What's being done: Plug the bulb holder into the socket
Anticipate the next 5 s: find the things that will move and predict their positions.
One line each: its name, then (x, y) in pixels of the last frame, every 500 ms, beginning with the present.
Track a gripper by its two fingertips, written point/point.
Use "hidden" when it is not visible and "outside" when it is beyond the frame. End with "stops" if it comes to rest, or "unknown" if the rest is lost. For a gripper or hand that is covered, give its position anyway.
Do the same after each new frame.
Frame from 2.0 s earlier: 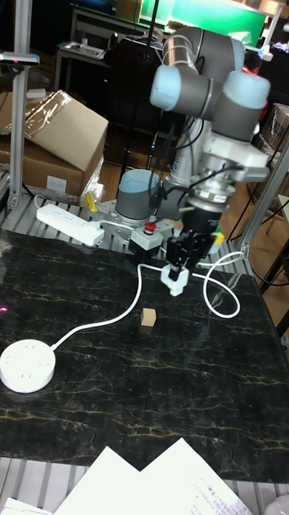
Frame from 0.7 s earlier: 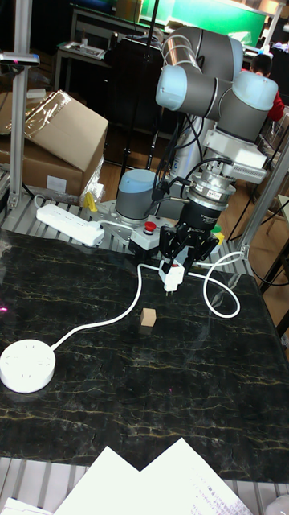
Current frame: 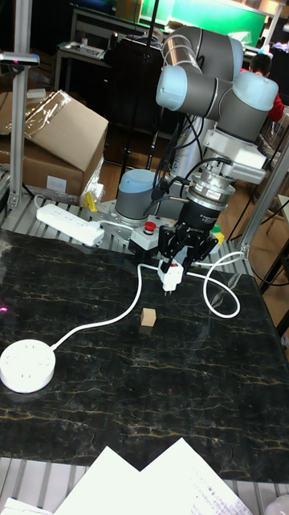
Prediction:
white bulb holder with red switch: (170, 275) (170, 276) (170, 277) (169, 277) (160, 285) (156, 288) (152, 290) (145, 294) (133, 300) (121, 307) (115, 308)
black two-finger gripper: (163, 272)/(179, 275) (163, 273)/(179, 275) (163, 274)/(179, 276) (163, 274)/(179, 277) (152, 282)/(169, 284) (147, 285)/(166, 287) (143, 287)/(163, 289) (135, 291)/(156, 293) (123, 298)/(144, 300) (111, 305)/(132, 306) (105, 306)/(127, 308)

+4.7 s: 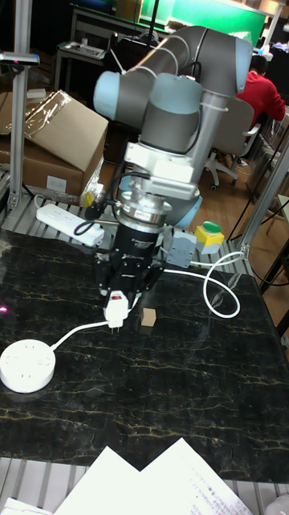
white bulb holder with red switch: (116, 309) (115, 307) (113, 305) (112, 304) (110, 306) (108, 309) (98, 312) (82, 316) (76, 317) (87, 313) (97, 309)
black two-finger gripper: (106, 307)/(127, 309) (104, 306)/(126, 307) (103, 304)/(125, 305) (102, 302)/(123, 304) (99, 304)/(122, 306) (96, 306)/(120, 309) (86, 309)/(110, 311) (70, 314)/(95, 315) (64, 315)/(90, 316) (75, 310)/(100, 312) (86, 306)/(110, 308)

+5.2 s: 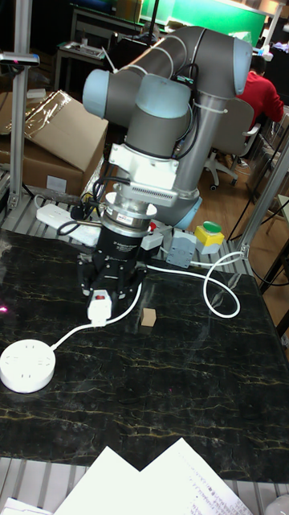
white bulb holder with red switch: (99, 308) (91, 309) (85, 311) (81, 313) (77, 316) (59, 318) (37, 321) (24, 323) (26, 322) (27, 321) (29, 319)
black two-finger gripper: (88, 305)/(112, 308) (80, 308)/(104, 308) (73, 310)/(98, 310) (69, 311)/(95, 312) (64, 313)/(90, 315) (46, 316)/(73, 318) (23, 320)/(51, 321) (9, 322)/(38, 323) (11, 321)/(40, 322) (13, 320)/(41, 321) (15, 318)/(42, 319)

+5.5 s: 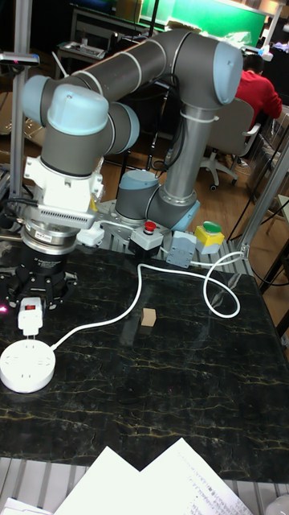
white bulb holder with red switch: (30, 316) (30, 318) (29, 320) (28, 322) (28, 323) (28, 324) (28, 325) (28, 326) (28, 327) (29, 328) (31, 329)
black two-finger gripper: (17, 315)/(44, 317) (16, 317)/(43, 319) (15, 319)/(42, 321) (14, 321)/(42, 323) (14, 322)/(42, 323) (14, 323)/(41, 324) (14, 324)/(41, 325) (14, 325)/(42, 326) (15, 326)/(42, 328) (16, 327)/(43, 329) (18, 329)/(45, 330)

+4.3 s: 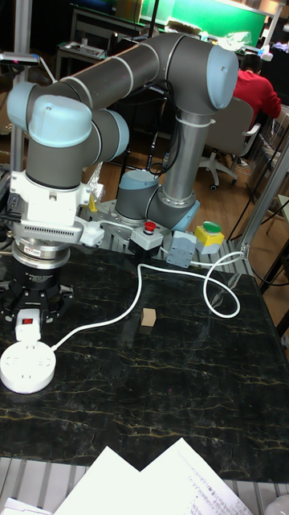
white bulb holder with red switch: (28, 328) (30, 329) (33, 329) (33, 330) (34, 331) (34, 330) (35, 330) (36, 329) (35, 328) stops
black two-finger gripper: (15, 327)/(42, 328) (17, 328)/(44, 330) (19, 329)/(47, 331) (20, 330)/(47, 332) (21, 331)/(47, 333) (21, 331)/(48, 332) (22, 331)/(48, 332) (22, 331)/(49, 332) (22, 329)/(49, 330) (21, 327)/(48, 327) (21, 325)/(48, 326)

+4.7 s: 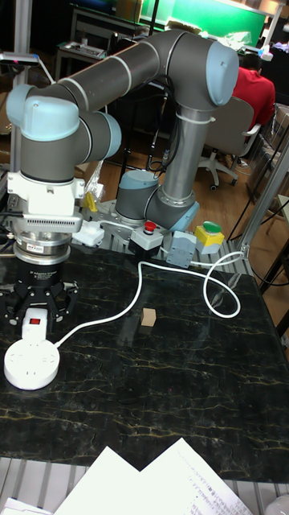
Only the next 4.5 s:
white bulb holder with red switch: (35, 326) (35, 326) (35, 326) (35, 326) (36, 328) (37, 329) (37, 330) stops
black two-finger gripper: (21, 326)/(48, 326) (22, 325)/(48, 325) (22, 323)/(49, 324) (22, 321)/(49, 323) (23, 324)/(49, 325) (23, 326)/(50, 328) (24, 328)/(50, 330) stops

